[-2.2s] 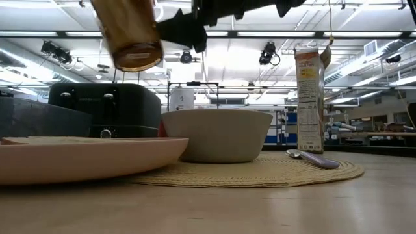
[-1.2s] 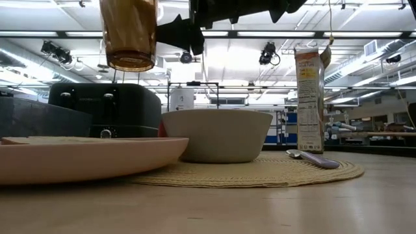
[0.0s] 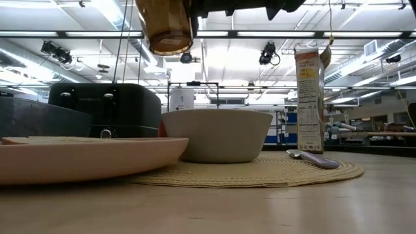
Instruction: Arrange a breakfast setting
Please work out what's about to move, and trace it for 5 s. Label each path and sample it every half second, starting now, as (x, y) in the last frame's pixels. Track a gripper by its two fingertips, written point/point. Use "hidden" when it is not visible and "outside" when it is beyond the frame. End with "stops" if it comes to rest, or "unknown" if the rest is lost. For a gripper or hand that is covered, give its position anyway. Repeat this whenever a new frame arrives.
amber faceted glass cup: (164, 14) (205, 46) (246, 78) (245, 106) (241, 116) (243, 116) (246, 115) stops
robot's right gripper: outside/(138, 11) outside/(189, 20) (229, 77)/(236, 86) (225, 104)/(233, 109) (220, 119)/(228, 122) (232, 116)/(239, 121) (227, 110)/(234, 116) (228, 114)/(236, 118) (236, 121)/(243, 125) (250, 116)/(255, 121) (279, 101)/(277, 110)

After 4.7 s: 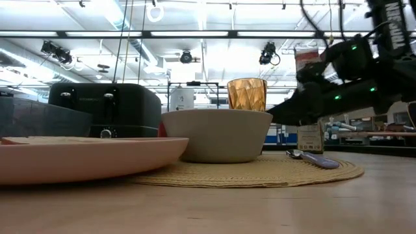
robot's left gripper: outside outside outside outside outside outside outside outside (145, 8)/outside (134, 11)/(133, 1) (116, 37)/(114, 30)
robot's right gripper: (263, 115)/(265, 121) (285, 80)/(278, 95) outside/(288, 29) outside outside outside outside outside outside outside/(325, 23) outside/(324, 27)

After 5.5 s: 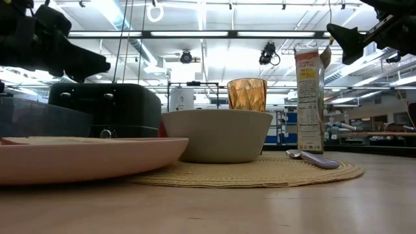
robot's left gripper: (111, 66)/(105, 60) (112, 64)/(106, 58) (112, 67)/(105, 61) (114, 73)/(110, 68) (116, 68)/(112, 63) (116, 67)/(112, 61) (112, 62)/(104, 56) stops
robot's right gripper: outside/(324, 27) outside/(324, 28) (345, 38)/(321, 63) (336, 47)/(318, 69) stops

